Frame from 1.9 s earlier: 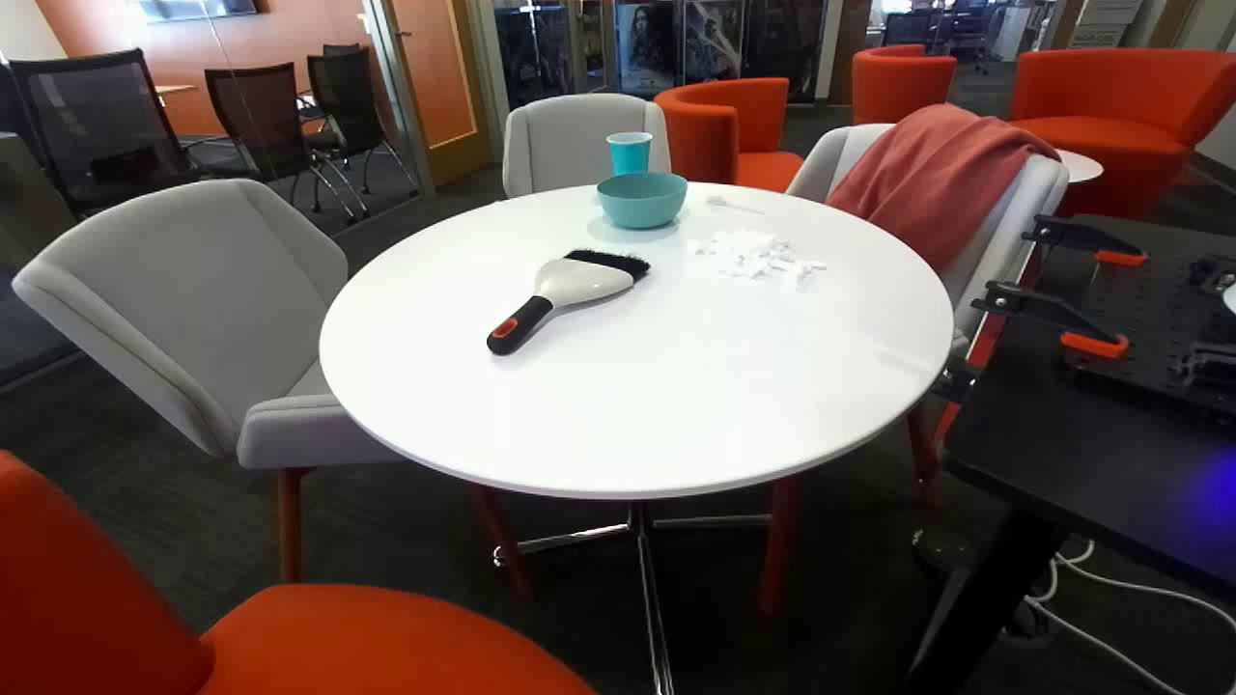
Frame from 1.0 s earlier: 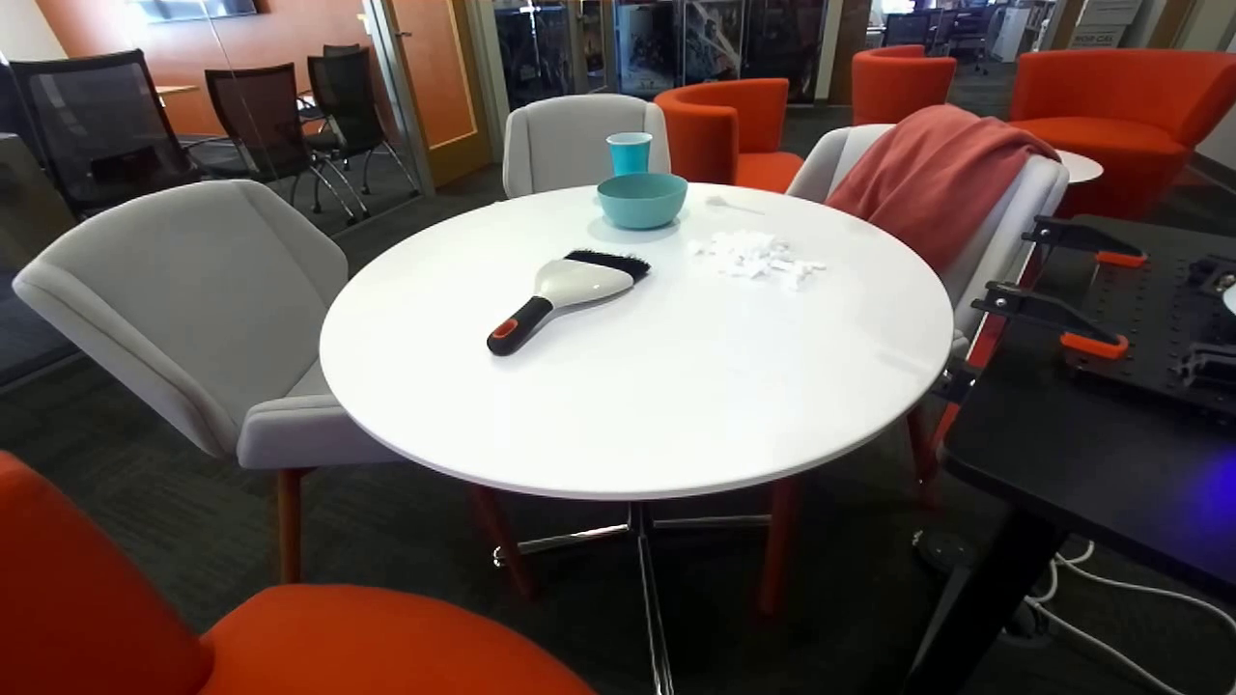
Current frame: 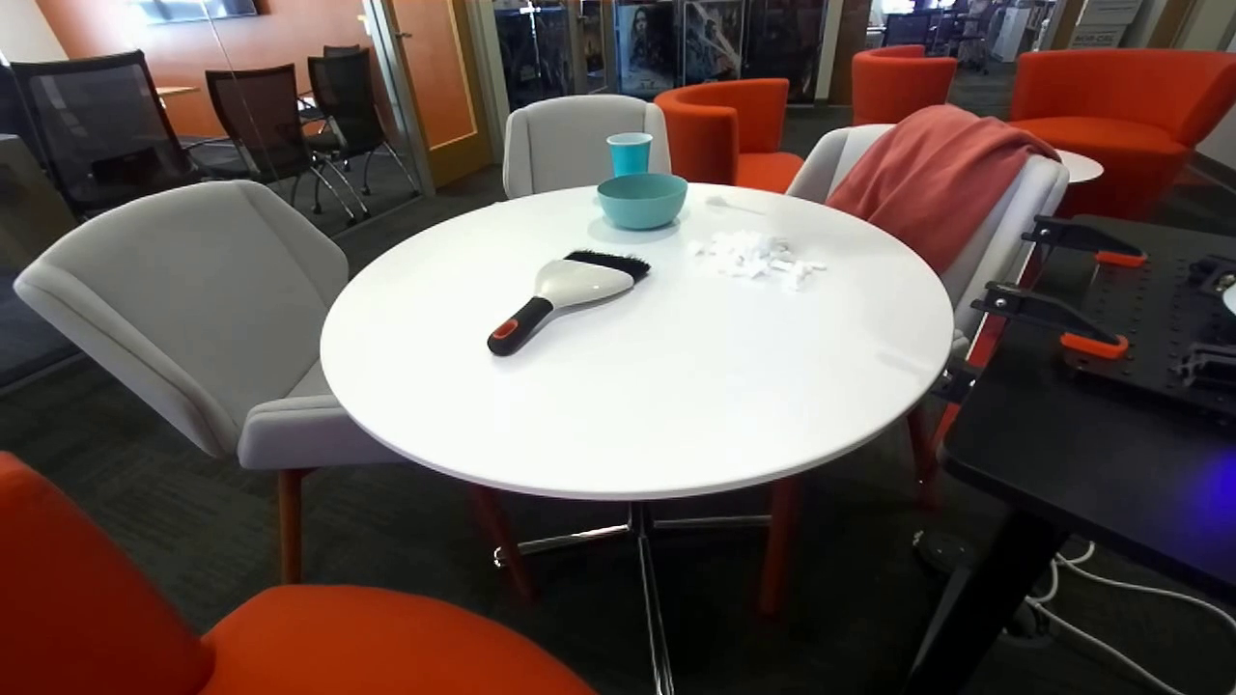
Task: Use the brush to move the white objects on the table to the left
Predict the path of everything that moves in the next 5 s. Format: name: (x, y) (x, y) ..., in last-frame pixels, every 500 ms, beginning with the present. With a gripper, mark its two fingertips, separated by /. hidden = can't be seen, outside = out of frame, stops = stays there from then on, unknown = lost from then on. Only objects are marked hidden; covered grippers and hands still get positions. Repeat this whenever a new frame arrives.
gripper: outside outside (659, 45)/(567, 53) (617, 67)/(525, 71) (585, 99)/(494, 100) (566, 178)/(494, 173) (556, 215)/(488, 211) (568, 229)/(503, 224) (565, 273)/(507, 260) (570, 282)/(517, 268) (566, 287)/(513, 274)

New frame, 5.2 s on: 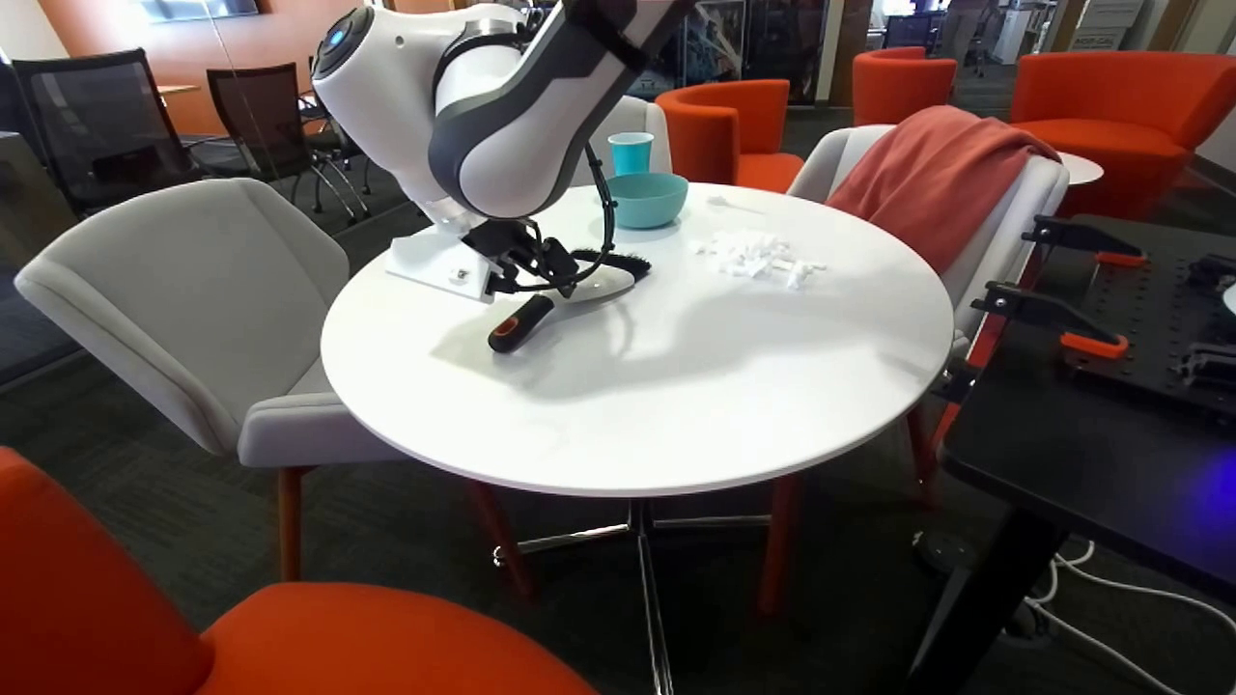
white hand brush with black handle: (572, 291) (572, 291) (572, 291) (571, 282) (570, 267) (579, 241) (587, 241) (604, 247) (648, 224) (703, 189) (725, 183)
gripper: (565, 291)/(513, 278) (558, 303)/(504, 291) (551, 311)/(506, 300) (541, 311)/(520, 306) (545, 297)/(525, 292) (550, 252)/(529, 247) (564, 251)/(542, 247) (576, 260)/(555, 256) (617, 237)/(598, 230) (670, 184)/(650, 176) (704, 175)/(685, 167)

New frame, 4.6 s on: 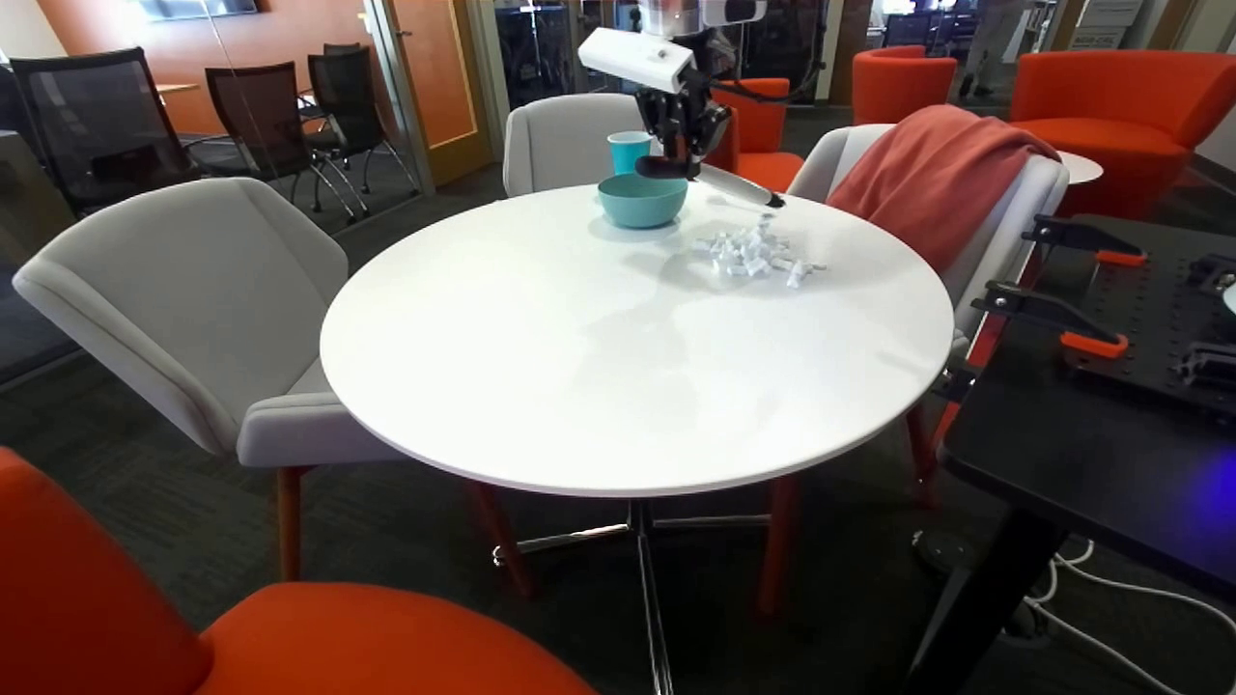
white hand brush with black handle: (715, 181) (728, 184) (745, 185) (750, 196) (736, 214) (707, 232) (688, 232) (669, 232) (724, 195) (784, 156) (816, 178)
pile of white foam pieces: (755, 257) (755, 257) (755, 257) (754, 257) (749, 260) (733, 273) (717, 288) (700, 302) stops
gripper: (688, 175)/(668, 167) (702, 176)/(683, 169) (722, 176)/(703, 169) (735, 185)/(717, 180) (720, 198)/(700, 194) (691, 219)/(669, 214) (658, 239)/(631, 234) (647, 225)/(621, 219) (692, 143)/(670, 134) (757, 133)/(740, 124) (791, 168)/(776, 161)

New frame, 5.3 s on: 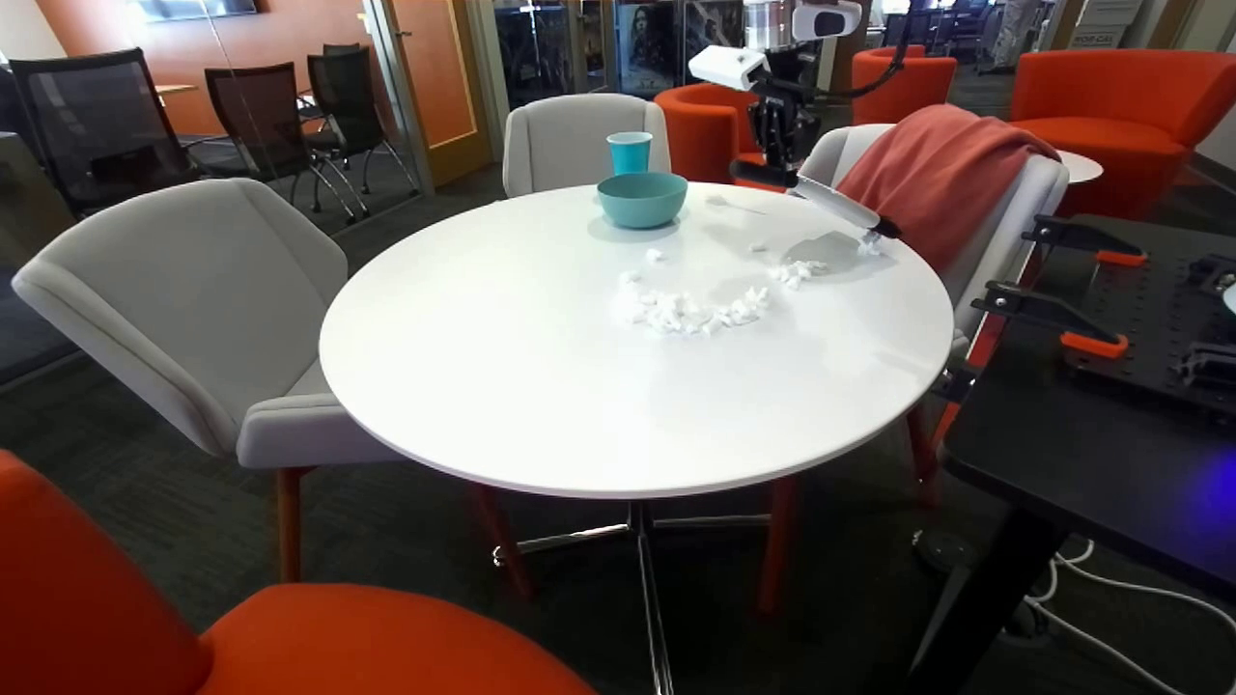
white hand brush with black handle: (821, 197) (797, 215) (755, 230) (718, 244) (682, 257) (680, 221) (684, 183) (684, 170) (673, 187) (661, 211) (638, 228)
gripper: (787, 184)/(773, 177) (767, 201)/(752, 194) (730, 214)/(712, 207) (699, 225)/(677, 218) (668, 234)/(641, 228) (660, 218)/(632, 211) (673, 154)/(649, 147) (672, 145)/(649, 139) (666, 163)/(642, 159) (655, 188)/(630, 185) (640, 205)/(614, 203)

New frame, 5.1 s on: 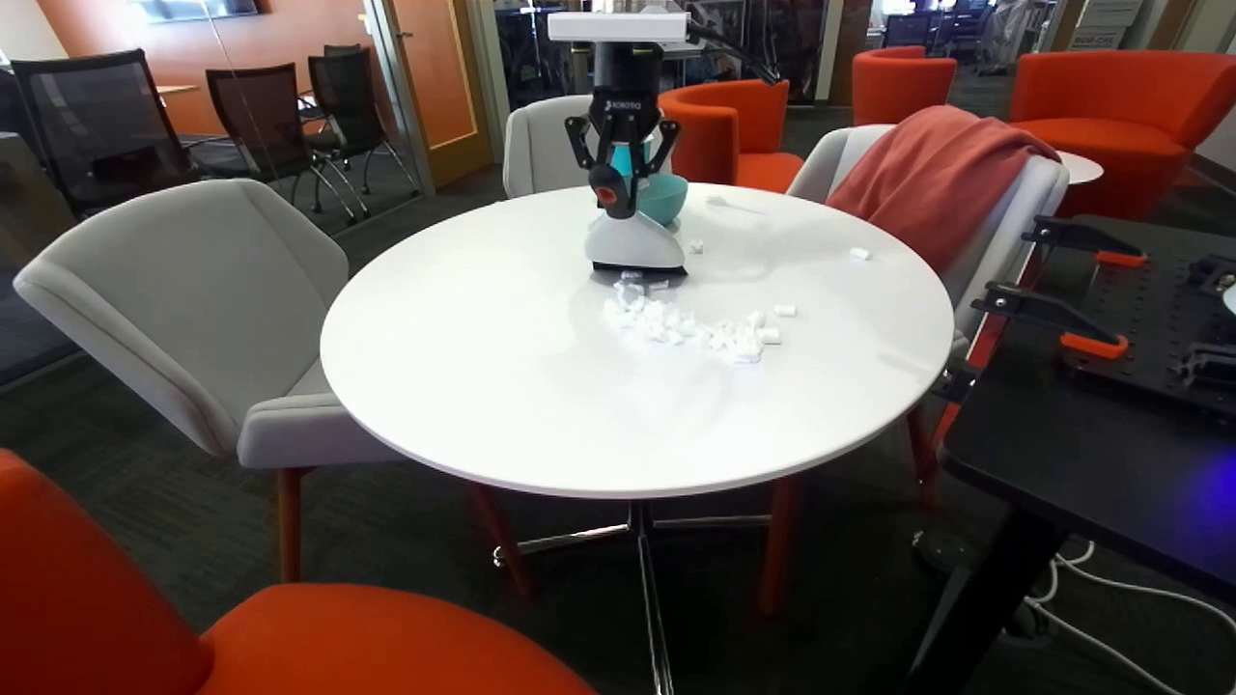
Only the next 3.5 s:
white hand brush with black handle: (631, 232) (624, 219) (616, 207) (639, 186) (724, 149) (773, 167) (789, 190) (788, 207)
gripper: (631, 209)/(604, 207) (617, 226)/(586, 224) (602, 208)/(570, 204) (628, 167)/(601, 160) (707, 143)/(687, 137) (754, 167)/(737, 160) (771, 198)/(754, 193) (756, 228)/(739, 223)

